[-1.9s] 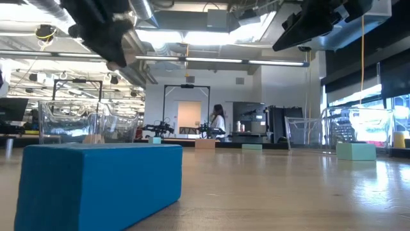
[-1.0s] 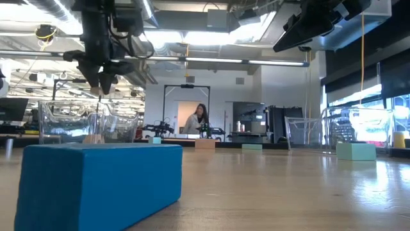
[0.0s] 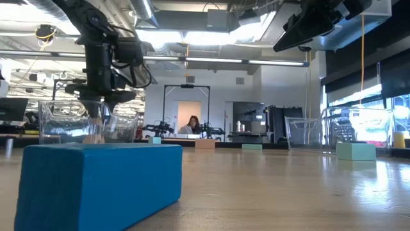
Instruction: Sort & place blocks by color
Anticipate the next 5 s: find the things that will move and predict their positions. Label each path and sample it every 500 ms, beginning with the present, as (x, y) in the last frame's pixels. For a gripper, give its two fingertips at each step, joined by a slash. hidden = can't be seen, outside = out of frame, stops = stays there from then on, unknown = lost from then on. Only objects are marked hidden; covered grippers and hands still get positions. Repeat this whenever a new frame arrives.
orange block: (99, 124) (101, 126) (102, 133) (103, 136) stops
robot's left gripper: (103, 124)/(111, 125) (105, 125)/(113, 126) (106, 127)/(114, 127) (112, 116)/(119, 116) (125, 88)/(127, 86) (116, 73)/(114, 67) (104, 63)/(98, 55) (99, 69)/(93, 63) (100, 76)/(93, 70) stops
robot's right gripper: (279, 45)/(274, 49) (279, 45)/(274, 49) (279, 45)/(274, 48) (276, 42)/(273, 46) (299, 37)/(291, 43) (292, 68)/(288, 71) (291, 69)/(289, 70) (289, 67)/(287, 70) (291, 69)/(291, 70) (289, 68)/(285, 73) (308, 68)/(294, 73)

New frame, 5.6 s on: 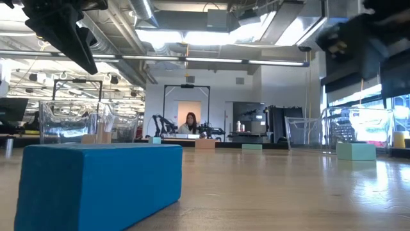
robot's right gripper: outside/(371, 75) outside outside outside (368, 43)/(321, 71) outside outside outside outside outside outside

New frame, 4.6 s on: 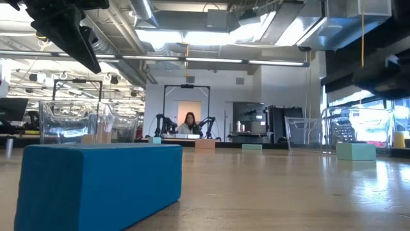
blue block: hidden hidden hidden hidden hidden hidden (376, 75) (332, 66) (305, 66) (314, 88) (332, 116)
clear plastic bin: hidden hidden (406, 114) (406, 125) (406, 127) (403, 126) stops
robot's left gripper: (104, 74)/(98, 70) (104, 75)/(98, 70) (104, 74)/(98, 70) (104, 74)/(98, 70) (104, 74)/(98, 69) (104, 75)/(98, 70) (104, 74)/(98, 69) (112, 69)/(106, 65) (119, 61)/(112, 56) stops
robot's right gripper: outside outside outside outside outside outside (366, 68)/(346, 70) (307, 68)/(308, 64) (283, 70)/(287, 66) (323, 82)/(328, 78) (315, 119)/(323, 117)

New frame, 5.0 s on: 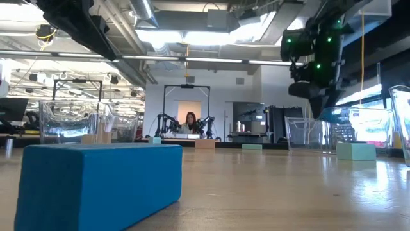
blue block: (332, 116) (328, 125) (324, 147) (325, 148) (325, 148) (325, 148) (325, 147) (313, 147) stops
clear plastic bin: (340, 131) (340, 131) (339, 131) (316, 130) (316, 130) (317, 130) (322, 130) (331, 131) stops
robot's right gripper: (315, 119)/(323, 117) (317, 127)/(325, 125) (312, 125)/(321, 123) (282, 111)/(287, 115) (258, 94)/(261, 97) (259, 124)/(264, 125) (266, 129)/(271, 128) (281, 129)/(286, 125) (282, 123)/(288, 118) (266, 130)/(272, 127) (274, 131)/(280, 127)

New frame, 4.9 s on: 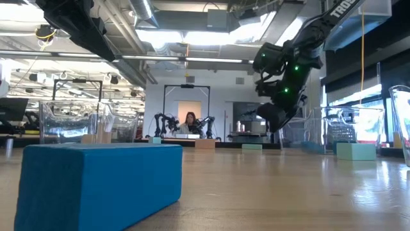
robot's left gripper: (118, 62)/(113, 56) (118, 62)/(113, 56) (113, 63)/(106, 55) (99, 57)/(88, 47) (85, 62)/(68, 52) (58, 34)/(27, 13) (24, 14)/outside (12, 8)/outside (15, 8)/outside stops
robot's right gripper: (272, 132)/(278, 128) (271, 127)/(277, 123) (251, 81)/(249, 83) outside/(279, 1) outside outside (154, 8)/(126, 12) outside outside (139, 42)/(101, 38) (154, 74)/(101, 67)

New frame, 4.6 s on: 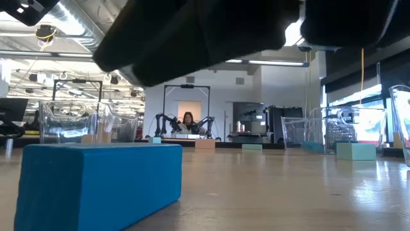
long blue block: (99, 186) (99, 186) (95, 186) (86, 185) (78, 185) (78, 185) (78, 185) (74, 185) (76, 179) (108, 149) (187, 76)
robot's left gripper: (15, 9)/outside (20, 10)/outside (22, 11)/outside (22, 11)/outside (22, 12)/outside (22, 11)/outside (21, 12)/outside (22, 12)/outside (22, 12)/outside (22, 21)/outside (24, 20)/outside
robot's right gripper: (139, 62)/(102, 54) (147, 87)/(96, 77) (140, 120)/(97, 104) (137, 135)/(96, 119) (122, 125)/(82, 107) (135, 75)/(84, 70) (138, 134)/(89, 114) (145, 209)/(93, 181) (117, 202)/(91, 184) (150, 147)/(133, 138) (215, 77)/(204, 74)

